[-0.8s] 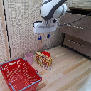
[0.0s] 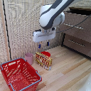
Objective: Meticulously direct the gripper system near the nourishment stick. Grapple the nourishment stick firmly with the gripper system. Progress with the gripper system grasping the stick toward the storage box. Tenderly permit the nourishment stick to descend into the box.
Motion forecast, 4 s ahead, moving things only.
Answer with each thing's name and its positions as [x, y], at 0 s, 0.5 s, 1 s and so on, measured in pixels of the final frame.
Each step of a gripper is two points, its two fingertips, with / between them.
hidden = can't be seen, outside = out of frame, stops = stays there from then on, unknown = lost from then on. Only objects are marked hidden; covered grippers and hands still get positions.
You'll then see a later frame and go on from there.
yellow snack bar box: [44, 61] [44, 61] [44, 61] [44, 61] [44, 59] [46, 51] [46, 41] [44, 39] [37, 45]
gripper: [48, 45]/[41, 47] [47, 51]/[40, 54] [47, 55]/[40, 58] [47, 59]/[42, 60] [45, 58]/[43, 58] [47, 47]/[45, 48] [47, 37]/[45, 37] [45, 34]/[42, 34] [38, 41]/[36, 41]

